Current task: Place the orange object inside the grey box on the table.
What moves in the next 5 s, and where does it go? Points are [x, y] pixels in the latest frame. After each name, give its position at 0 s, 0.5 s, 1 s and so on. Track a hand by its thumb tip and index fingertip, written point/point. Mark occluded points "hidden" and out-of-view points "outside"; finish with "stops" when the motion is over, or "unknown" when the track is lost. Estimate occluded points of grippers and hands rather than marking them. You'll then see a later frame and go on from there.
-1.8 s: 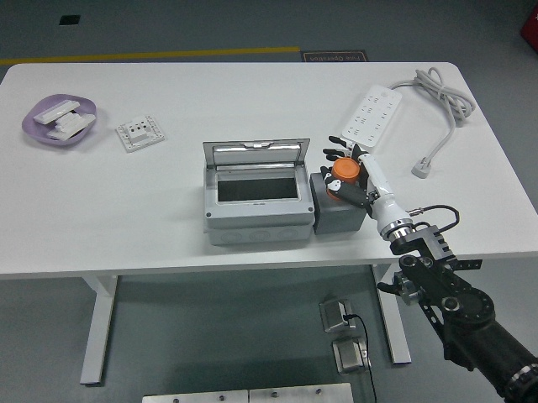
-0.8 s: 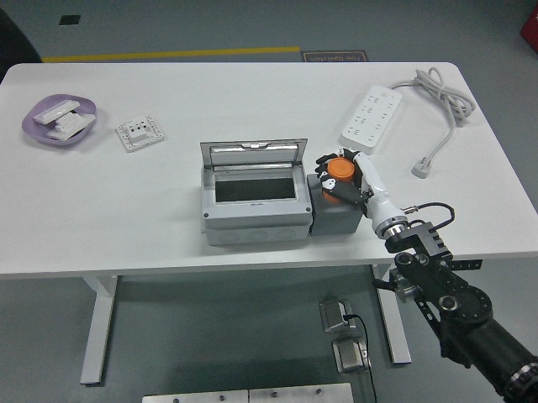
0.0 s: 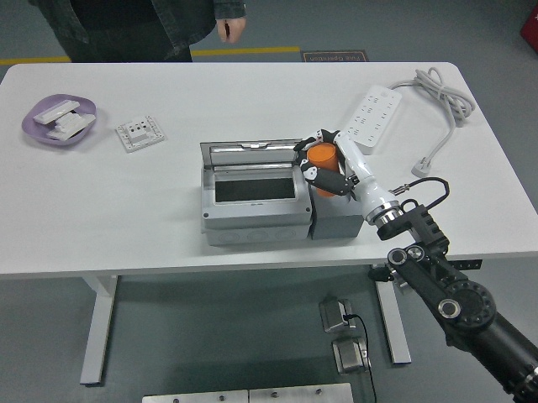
orange cylinder: [324, 170] [268, 172] [250, 177] [246, 178] [252, 180] [262, 188] [268, 193] stops
white and black robot hand: [303, 159]/[296, 148] [243, 183]/[234, 162] [226, 192]/[216, 160] [222, 194]/[214, 158] [226, 194]/[209, 161] [220, 200]/[201, 157] [210, 191]/[197, 133] [227, 148]/[224, 87] [261, 133]/[264, 79] [254, 167]/[250, 117] [246, 187]/[239, 137]
human hand on the right: [223, 41]/[231, 43] [227, 87]/[235, 98] [237, 119]/[246, 132] [239, 125]/[250, 146] [238, 118]/[250, 145] [239, 116]/[250, 144] [240, 116]/[250, 144] [240, 115]/[250, 144] [240, 114]/[250, 146] [240, 115]/[250, 150] [239, 116]/[250, 154]
human hand on the left: outside [99, 24]/[87, 37] outside [137, 17]/[139, 25] [135, 16]/[137, 25] [134, 16]/[137, 25] [135, 17]/[138, 26] stops

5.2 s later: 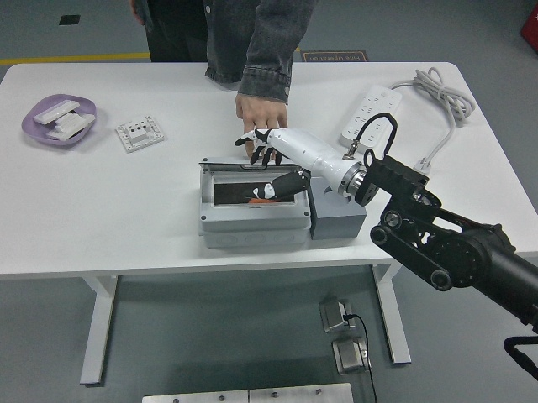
white and black robot hand: [244, 193]/[235, 144] [242, 208]/[232, 160] [250, 207]/[242, 160] [282, 193]/[280, 148] [340, 173]/[347, 140] [370, 160]/[377, 131] [377, 153]/[387, 123] [380, 152]/[395, 118] [388, 147]/[402, 115] [401, 140]/[413, 110] [405, 138]/[420, 106]
human hand on the right: [238, 117]/[250, 155] [239, 117]/[249, 152] [236, 116]/[246, 144] [231, 116]/[240, 131] outside outside outside outside outside outside outside

